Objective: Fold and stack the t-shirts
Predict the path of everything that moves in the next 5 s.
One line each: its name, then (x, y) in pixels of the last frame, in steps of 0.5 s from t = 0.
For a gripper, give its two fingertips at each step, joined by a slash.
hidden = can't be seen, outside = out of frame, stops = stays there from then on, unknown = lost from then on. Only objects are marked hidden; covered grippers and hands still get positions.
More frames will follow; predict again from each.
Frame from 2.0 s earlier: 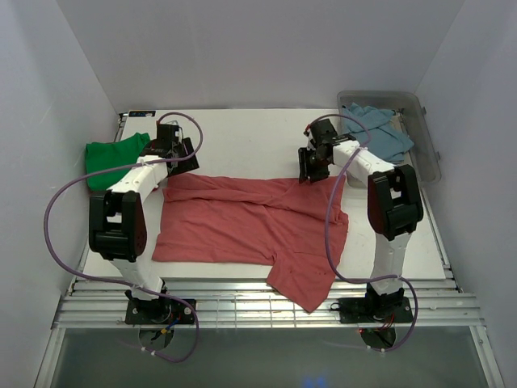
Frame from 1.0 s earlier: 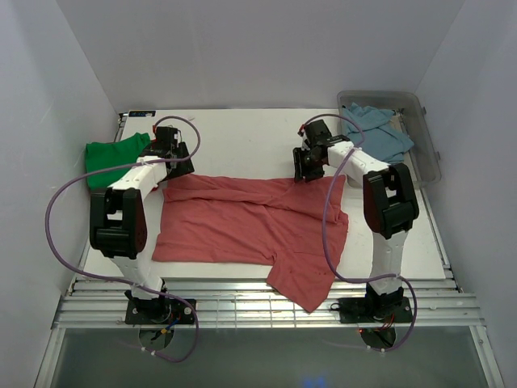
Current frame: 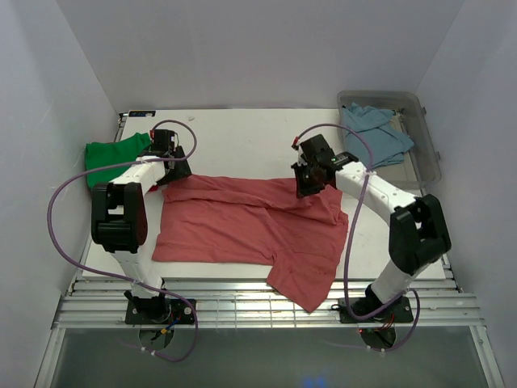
robot's left gripper: (169, 181)/(186, 175) (171, 182)/(187, 176) (173, 191)/(189, 185) (173, 190)/(189, 184) (173, 190)/(189, 184) (173, 183)/(189, 177) (175, 182)/(192, 175) (175, 191)/(192, 184) (175, 191)/(192, 184) (175, 191)/(192, 184) (185, 179)/(185, 179)
robot's right gripper: (298, 196)/(298, 196) (292, 237)/(299, 235) (293, 222)/(306, 219) (307, 218)/(307, 218) (322, 251)/(324, 251) (317, 212)/(321, 212) (305, 219)/(311, 218) (308, 235)/(312, 234) (317, 235)/(318, 235) (327, 253)/(342, 253) (327, 211)/(327, 211)

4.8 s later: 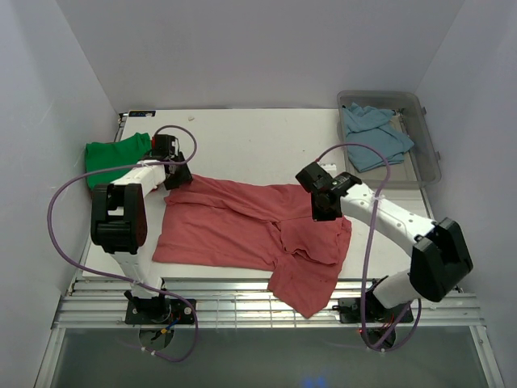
salmon red t-shirt: (263, 232) (264, 227) (265, 222) (263, 200) (261, 192) stops
robot's left gripper: (178, 185)/(190, 181) (188, 182)/(188, 182) (184, 179)/(184, 179) (178, 166)/(178, 166) (181, 153)/(181, 153) (187, 147)/(187, 147) (186, 172)/(186, 172) (179, 166)/(179, 166) (184, 168)/(184, 168) (181, 176)/(181, 176) (169, 182)/(169, 182)
robot's right gripper: (325, 218)/(325, 218) (329, 195)/(329, 195) (325, 182)/(325, 182) (324, 162)/(324, 162) (322, 157)/(325, 157) (305, 157)/(314, 157) (295, 190)/(300, 189) (294, 187)/(299, 187) (286, 168)/(290, 168) (299, 175)/(303, 175) (302, 174)/(305, 174)

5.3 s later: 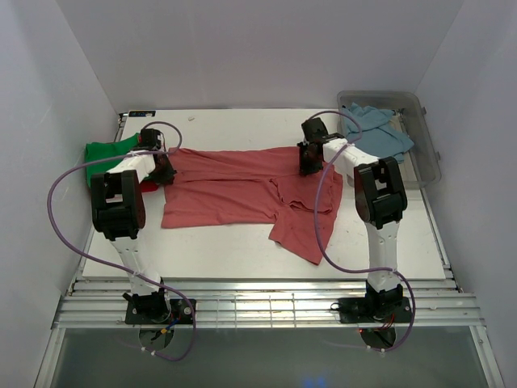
robot's left gripper: (171, 181)/(171, 181) (181, 166)/(181, 166) (194, 177)/(194, 177) (192, 181)/(192, 181) (191, 185)/(191, 185) (179, 164)/(197, 158) (157, 198)/(177, 191) (157, 228)/(172, 223) (159, 219)/(173, 214) (158, 226)/(171, 221) (159, 226)/(171, 221)
robot's right gripper: (302, 173)/(305, 173) (271, 135)/(273, 135) (255, 159)/(256, 159) (257, 156)/(258, 156) (259, 154)/(260, 154) (271, 154)/(280, 153) (292, 200)/(307, 197) (303, 252)/(311, 250) (316, 258)/(324, 257) (322, 264)/(330, 264) (320, 261)/(332, 261)

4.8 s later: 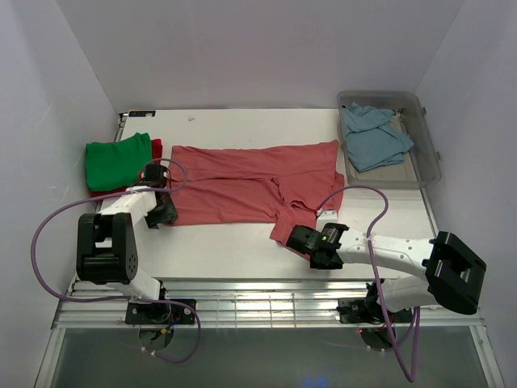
salmon red t-shirt: (262, 192) (262, 192) (262, 192) (262, 192) (261, 185) (259, 178) (257, 174) stops
robot's left gripper: (158, 226)/(171, 222) (160, 225)/(172, 220) (160, 223)/(172, 219) (169, 219)/(169, 219) (169, 194)/(169, 194) (169, 189)/(169, 189) (173, 170)/(173, 170) (176, 176)/(176, 176) (159, 154)/(174, 146) (237, 182)/(237, 182) (254, 189)/(254, 189)
robot's right gripper: (320, 262)/(332, 262) (315, 260)/(327, 260) (317, 259)/(317, 259) (317, 259)/(317, 259) (327, 221)/(327, 221) (321, 179)/(321, 179) (325, 155)/(325, 155) (323, 159)/(324, 159) (322, 142)/(335, 141) (299, 188)/(309, 188) (293, 188)/(301, 188)

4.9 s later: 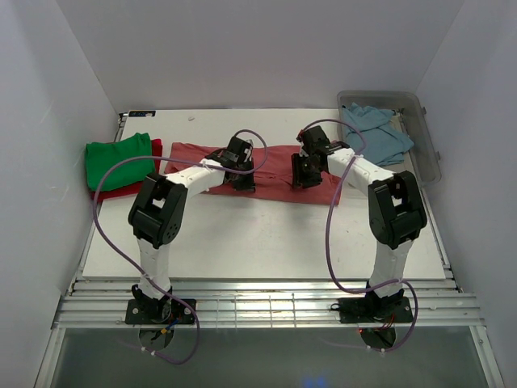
salmon red t-shirt: (257, 172) (257, 172) (257, 172) (257, 172) (257, 172) (257, 172) (257, 171) (256, 167) (261, 173) (270, 192) (277, 209)
robot's left gripper: (254, 190)/(254, 190) (254, 186)/(254, 186) (252, 189)/(252, 189) (251, 187)/(251, 187) (225, 175)/(225, 175) (188, 185)/(188, 185) (186, 187)/(186, 187) (192, 198)/(192, 198) (223, 225)/(223, 225) (272, 262)/(272, 262) (310, 267)/(310, 267)
robot's right gripper: (293, 187)/(302, 187) (295, 186)/(296, 186) (288, 158)/(289, 158) (302, 154)/(310, 153) (309, 184)/(309, 184) (312, 191)/(312, 191) (312, 190)/(312, 190) (313, 171)/(313, 171) (309, 161)/(309, 161) (308, 156)/(309, 156) (301, 141)/(303, 142)

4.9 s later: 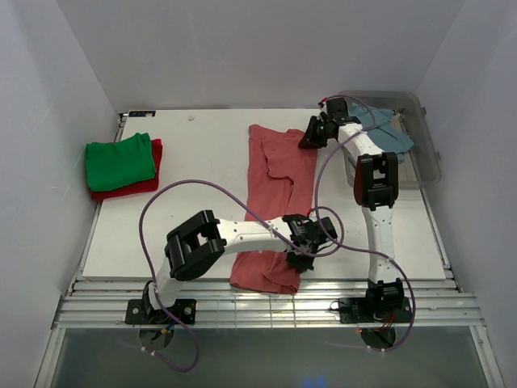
salmon red t-shirt: (277, 209) (277, 209) (277, 209) (277, 209) (277, 209) (275, 210) (274, 211) (273, 211) (273, 211) (271, 209) (270, 199)
robot's left gripper: (303, 271)/(303, 271) (321, 211)/(321, 211) (236, 187)/(261, 186) (242, 193)/(266, 193) (238, 203)/(262, 203) (236, 203)/(261, 202) (237, 204)/(261, 204) (250, 205)/(262, 206) (272, 214)/(272, 214) (274, 219)/(274, 219) (287, 240)/(287, 240)
robot's right gripper: (300, 145)/(302, 146) (329, 105)/(349, 105) (285, 246)/(299, 242) (269, 273)/(284, 267) (259, 273)/(272, 268) (262, 275)/(262, 275) (255, 293)/(264, 288) (286, 230)/(288, 229) (300, 195)/(300, 195) (300, 190)/(300, 190) (290, 168)/(290, 168)

